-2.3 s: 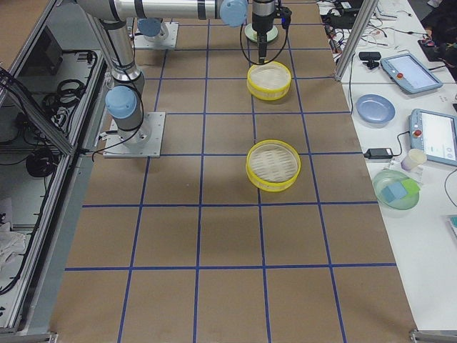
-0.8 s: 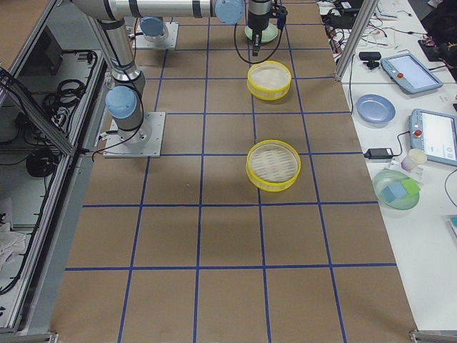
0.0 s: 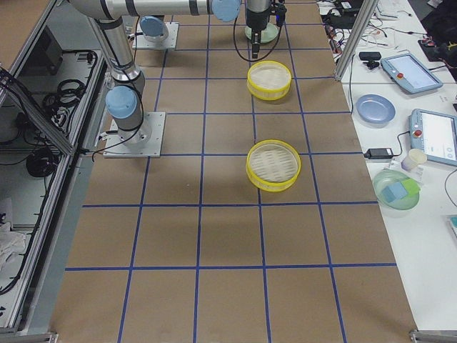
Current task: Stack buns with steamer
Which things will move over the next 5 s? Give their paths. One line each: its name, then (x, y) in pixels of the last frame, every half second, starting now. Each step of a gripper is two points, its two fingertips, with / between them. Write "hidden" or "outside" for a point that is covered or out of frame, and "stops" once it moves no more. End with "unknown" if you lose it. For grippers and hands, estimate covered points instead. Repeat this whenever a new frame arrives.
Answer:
white bun: hidden hidden hidden hidden hidden hidden (274, 65) (269, 67) (264, 70) stops
left gripper: (255, 59)/(256, 52) (251, 56)/(252, 49) (247, 53)/(248, 46) (245, 52)/(247, 45) (246, 53)/(248, 46) (247, 55)/(249, 48) (250, 60)/(252, 53) (258, 75)/(259, 66) (265, 89)/(266, 80) (273, 115)/(273, 105) (280, 152)/(279, 142)
right gripper: outside outside outside (264, 38)/(267, 34) (267, 49)/(270, 44) (271, 59)/(274, 54) (273, 66)/(276, 61) outside outside outside outside

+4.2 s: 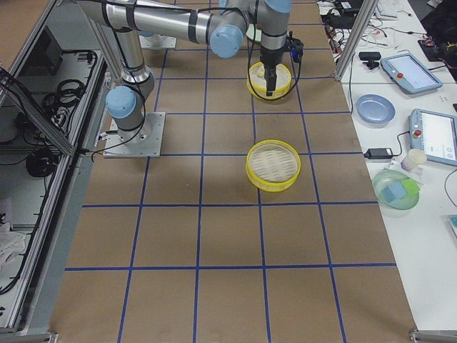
yellow steamer basket: (273, 165) (273, 165) (273, 165) (273, 165) (272, 164) (273, 158) (275, 139) (276, 104) (276, 80) (274, 76) (272, 73)
brown bun: hidden hidden hidden (261, 25) (261, 26) (263, 24) (266, 19) (267, 12) (268, 7) stops
left gripper: (269, 96)/(270, 86) (276, 133)/(276, 123) (283, 171)/(282, 160) (286, 191)/(285, 181) (284, 189)/(283, 183) (283, 182)/(282, 178) (282, 161)/(281, 157) (279, 122)/(280, 119) (276, 96)/(277, 92) (272, 92)/(273, 88) (268, 87)/(269, 84)
right gripper: outside outside outside (265, 28)/(268, 22) (265, 29)/(267, 23) (266, 27)/(268, 22) (269, 21)/(270, 17) (270, 14)/(272, 10) (271, 9)/(273, 5) stops

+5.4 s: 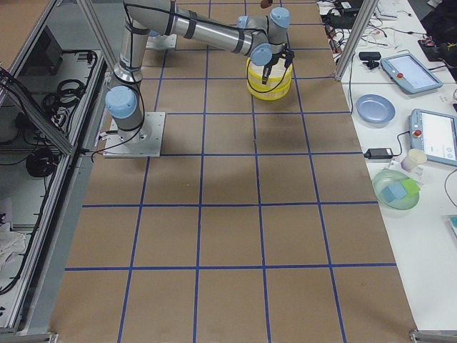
brown bun: (266, 4) (267, 5) (268, 6) (269, 10) (269, 25) (272, 44) (283, 67) (283, 66) stops
left gripper: (264, 84)/(266, 81) (265, 85)/(267, 80) (265, 86)/(268, 79) (266, 84)/(268, 77) (258, 73)/(260, 66) (250, 62)/(252, 54) (248, 59)/(250, 51) (249, 57)/(250, 50) stops
right gripper: (269, 5)/(271, 1) (270, 6)/(271, 2) (271, 7)/(272, 3) (272, 12)/(273, 7) (272, 27)/(274, 23) (272, 42)/(275, 38) (271, 49)/(280, 49) outside outside outside outside

